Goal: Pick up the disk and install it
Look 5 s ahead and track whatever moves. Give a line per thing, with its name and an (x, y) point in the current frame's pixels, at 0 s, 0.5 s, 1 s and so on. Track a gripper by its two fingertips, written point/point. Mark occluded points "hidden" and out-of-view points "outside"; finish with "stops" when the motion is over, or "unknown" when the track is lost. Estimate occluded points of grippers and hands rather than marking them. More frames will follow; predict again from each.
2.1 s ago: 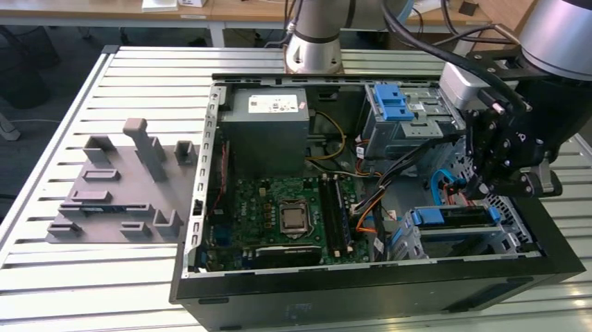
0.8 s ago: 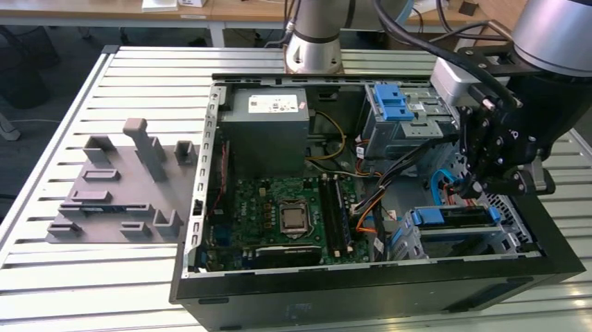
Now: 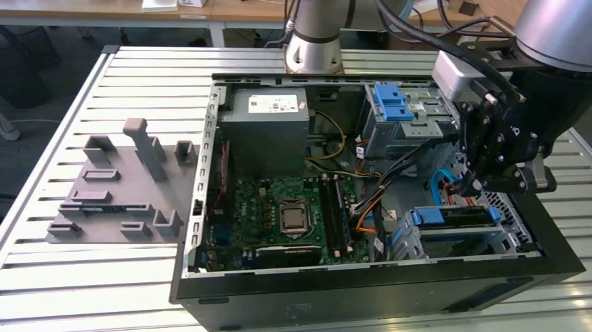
gripper: (467, 192)/(467, 192) (466, 189)/(467, 190) (467, 186)/(467, 187) (466, 183)/(466, 184) (463, 180)/(464, 180) (460, 178)/(463, 183) (457, 175)/(462, 185) (455, 176)/(460, 186) (454, 178)/(459, 188) stops

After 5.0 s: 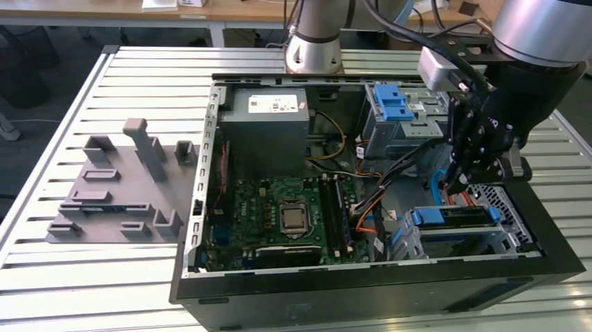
gripper: (452, 181)/(456, 190) (452, 182)/(453, 186) (451, 183)/(453, 187) (452, 186)/(454, 190) (452, 189)/(454, 193) (452, 190)/(454, 195) (453, 194)/(455, 198) (454, 197)/(456, 202) (455, 200)/(457, 205) stops

